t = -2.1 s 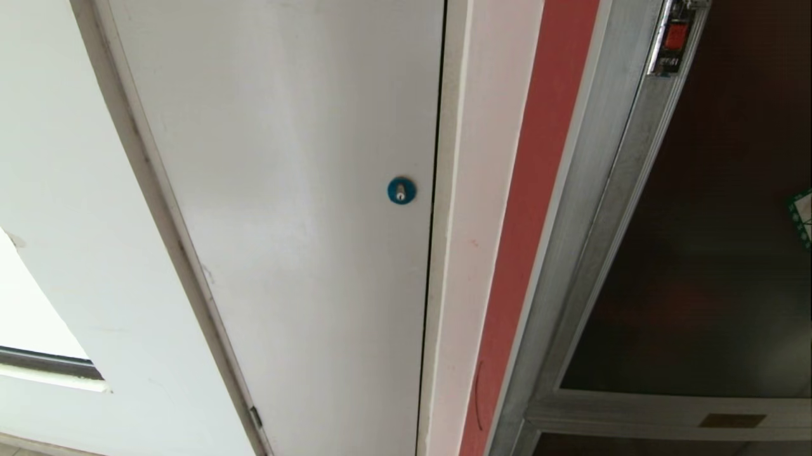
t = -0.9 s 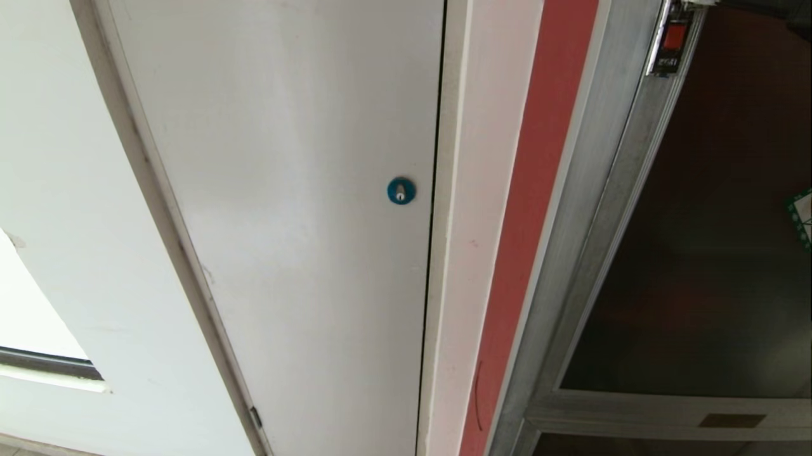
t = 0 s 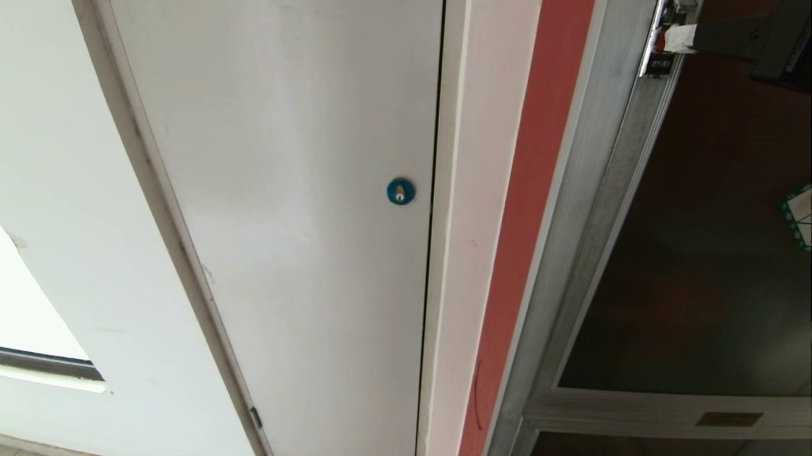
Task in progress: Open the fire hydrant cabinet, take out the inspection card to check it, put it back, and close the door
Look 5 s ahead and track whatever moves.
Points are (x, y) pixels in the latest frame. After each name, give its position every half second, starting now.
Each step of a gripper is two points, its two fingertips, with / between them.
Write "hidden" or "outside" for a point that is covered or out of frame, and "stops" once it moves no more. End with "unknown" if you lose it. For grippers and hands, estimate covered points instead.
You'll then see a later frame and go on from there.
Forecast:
right gripper: (661, 46)/(665, 35) (662, 36)/(666, 25) (684, 35)/(687, 22) (708, 35)/(710, 20) outside outside outside (680, 3)/(683, 0) (672, 8)/(675, 1) (668, 12)/(670, 2) (667, 23)/(670, 10)

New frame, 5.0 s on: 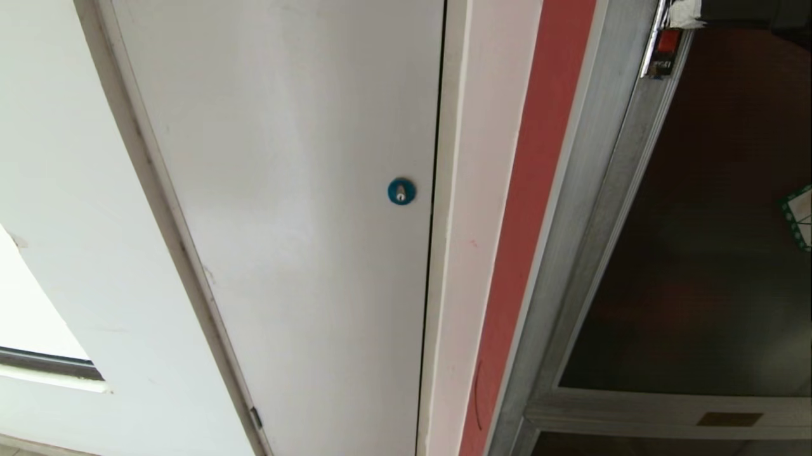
right gripper: (667, 23)/(670, 10) (670, 25)/(672, 13) (663, 27)/(666, 14) (656, 29)/(659, 16) (654, 29)/(656, 17) (665, 25)/(668, 12) (677, 20)/(680, 8) (686, 14)/(689, 3) (697, 18)/(700, 5) outside outside

